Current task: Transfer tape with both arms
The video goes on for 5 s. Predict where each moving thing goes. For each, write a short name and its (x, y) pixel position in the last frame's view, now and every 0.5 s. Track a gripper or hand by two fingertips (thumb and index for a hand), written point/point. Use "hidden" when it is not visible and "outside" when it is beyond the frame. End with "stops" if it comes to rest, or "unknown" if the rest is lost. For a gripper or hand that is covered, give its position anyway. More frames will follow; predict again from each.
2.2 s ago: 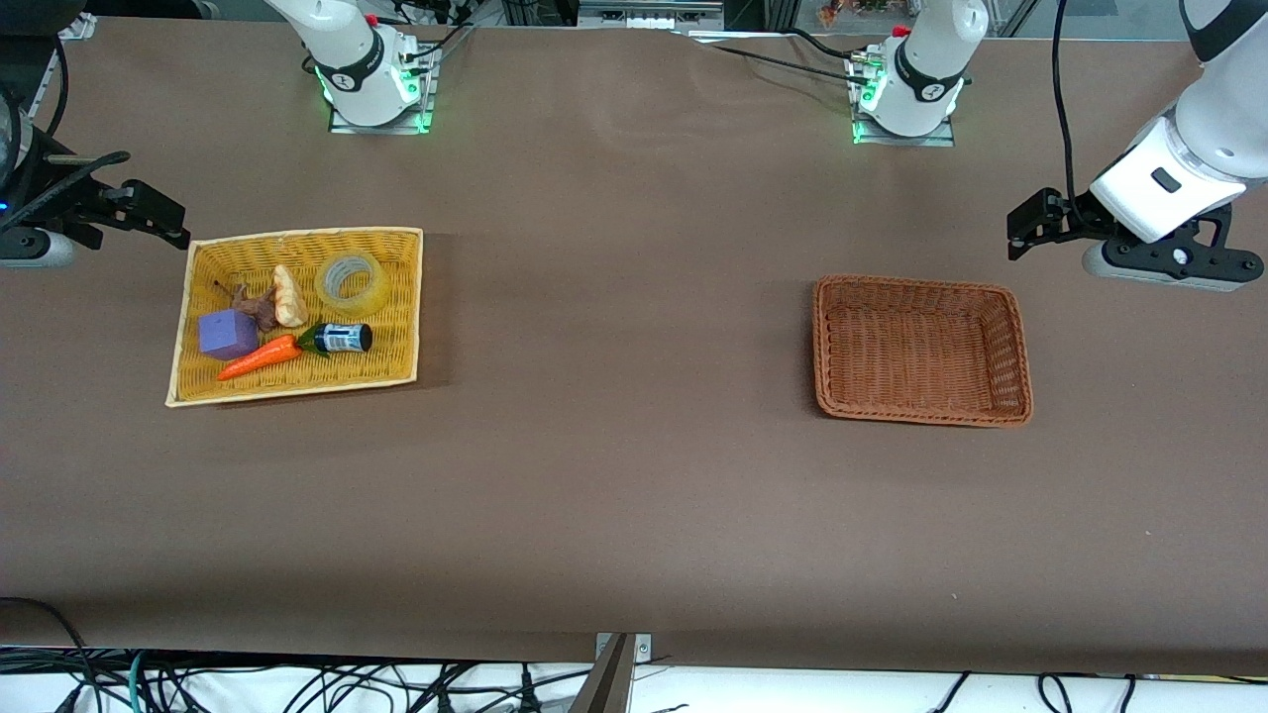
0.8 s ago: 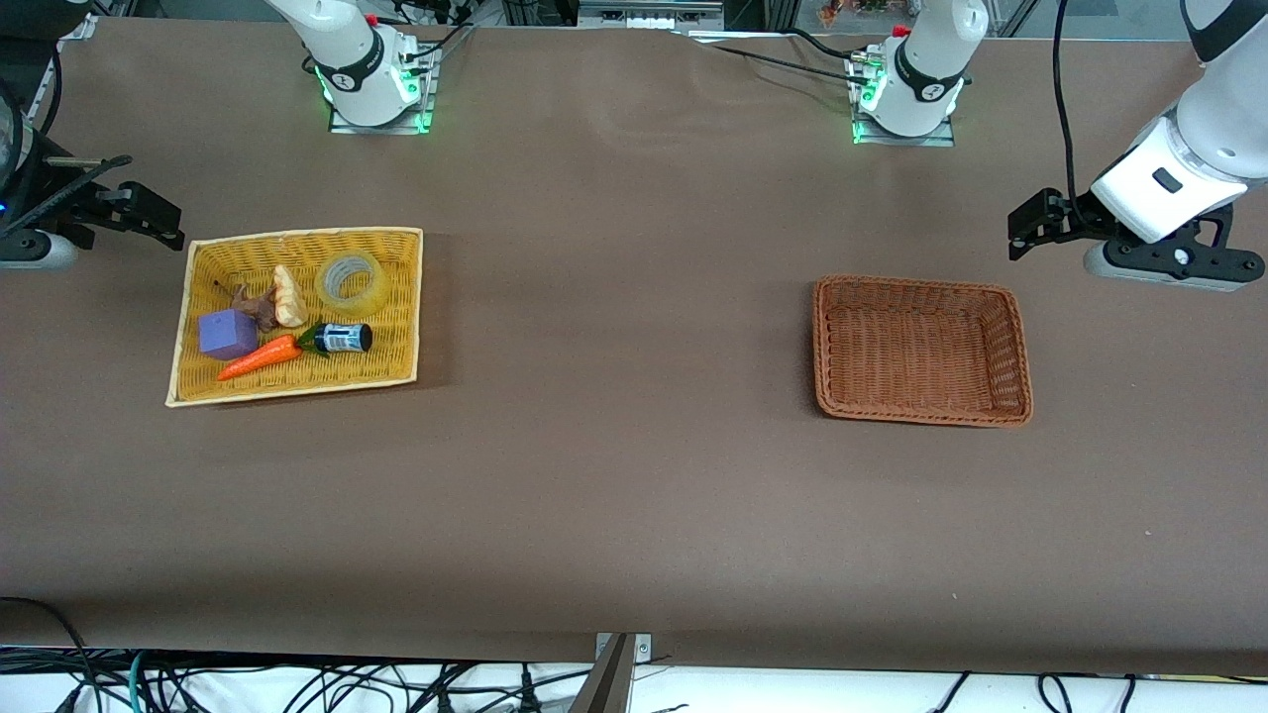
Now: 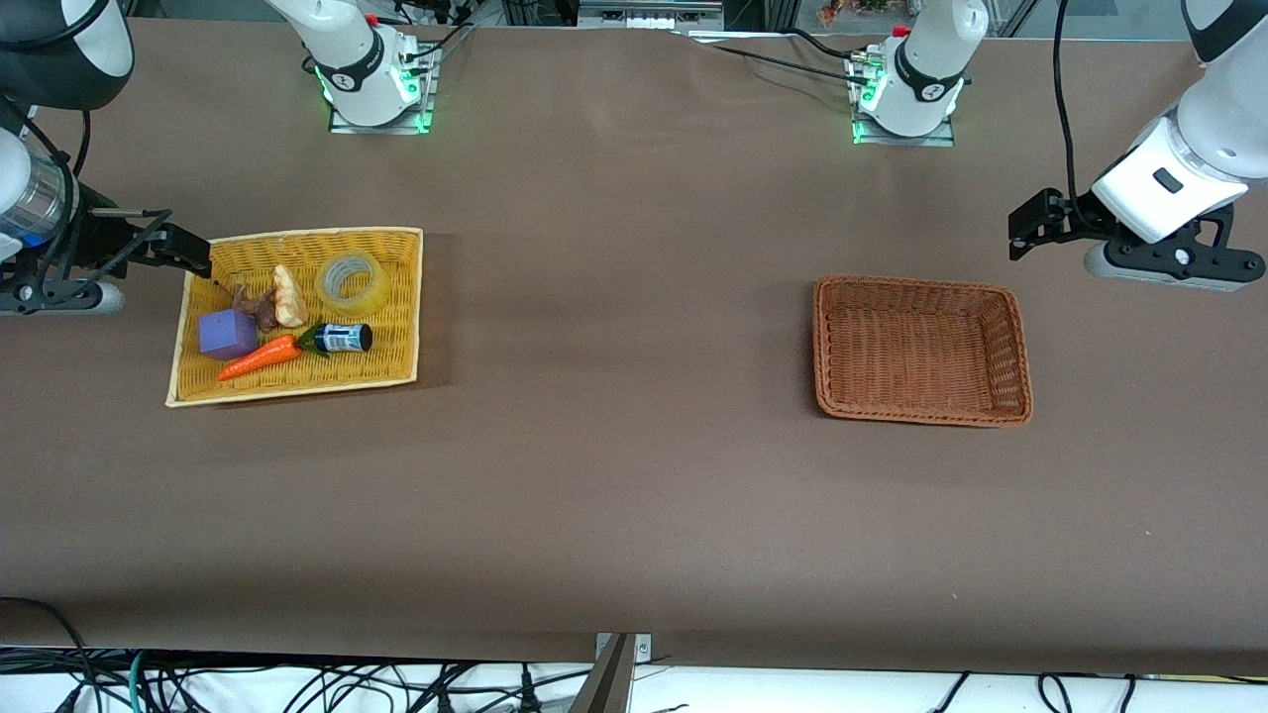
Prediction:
human hand: outside outside (73, 383)/(88, 396) (91, 350)/(106, 365) outside outside outside outside outside outside outside
robot's right gripper: (128, 271)/(205, 271) (189, 286)/(256, 292) (271, 289)/(328, 299) (344, 285)/(395, 296) (364, 300)/(412, 307) (331, 306)/(380, 311) (329, 297)/(378, 302) (341, 286)/(389, 292) (365, 294)/(400, 297) (377, 300)/(387, 301) (343, 280)/(356, 281)

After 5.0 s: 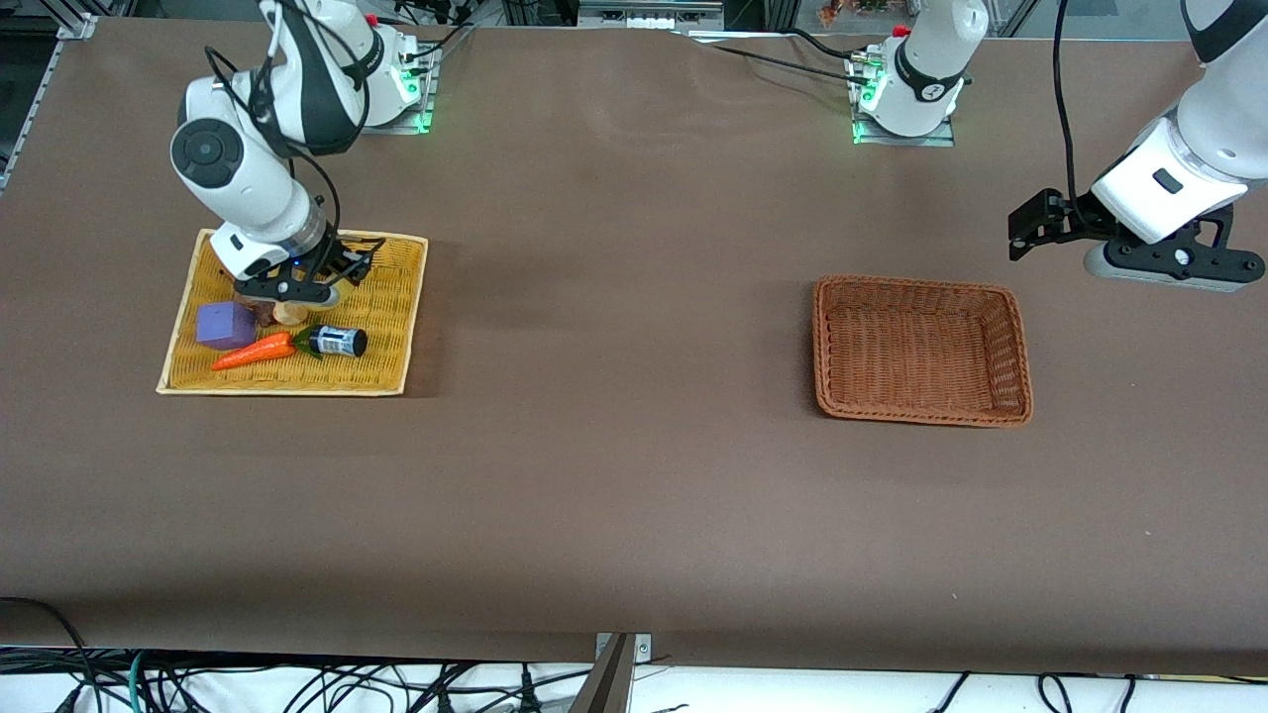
yellow tape roll: hidden (426, 276) (545, 283) (590, 289) hidden (610, 317) (610, 317) (610, 317) (610, 317) (610, 317) (620, 325)
robot's left gripper: (1015, 253)/(1095, 263) (1015, 253)/(1095, 263) (1015, 252)/(1095, 263) (1002, 255)/(1081, 267) (993, 254)/(1071, 267) (931, 246)/(1005, 266) (833, 262)/(898, 283) (658, 275)/(716, 288) (610, 294)/(661, 306) (616, 314)/(655, 323) (634, 328)/(646, 331)
robot's right gripper: (343, 280)/(356, 281) (458, 274)/(471, 275) (578, 279)/(591, 280) (623, 302)/(635, 304) (623, 309)/(647, 313) (600, 320)/(652, 326) (492, 327)/(561, 324) (262, 373)/(336, 376) (122, 315)/(198, 320) (70, 254)/(149, 263) (87, 261)/(164, 269)

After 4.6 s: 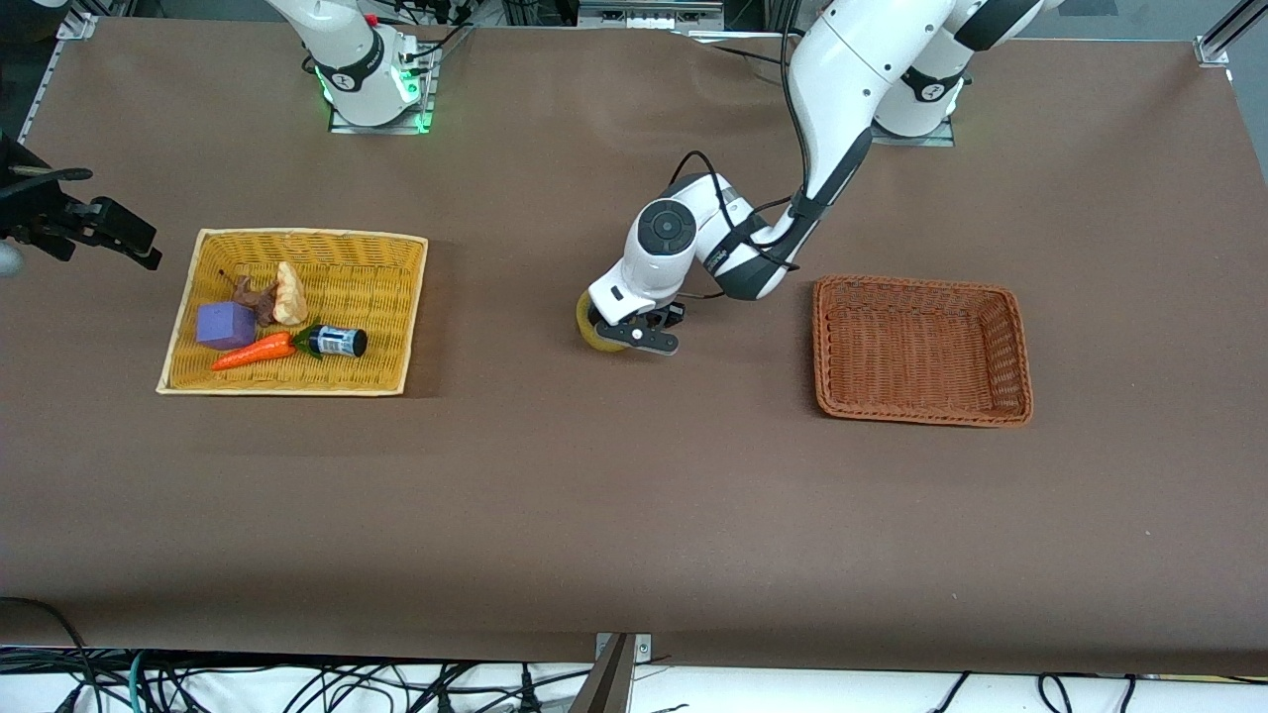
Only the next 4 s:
yellow tape roll: (610, 317) (624, 328) (755, 342) (816, 347) (872, 351) (896, 353) stops
robot's left gripper: (621, 318)/(648, 324) (645, 330)/(657, 333) (781, 351)/(795, 355) (913, 353)/(925, 359) (911, 355)/(924, 362) (898, 341)/(952, 368) (1006, 279)/(1089, 290) (995, 273)/(1073, 274) (1006, 263)/(1084, 264)

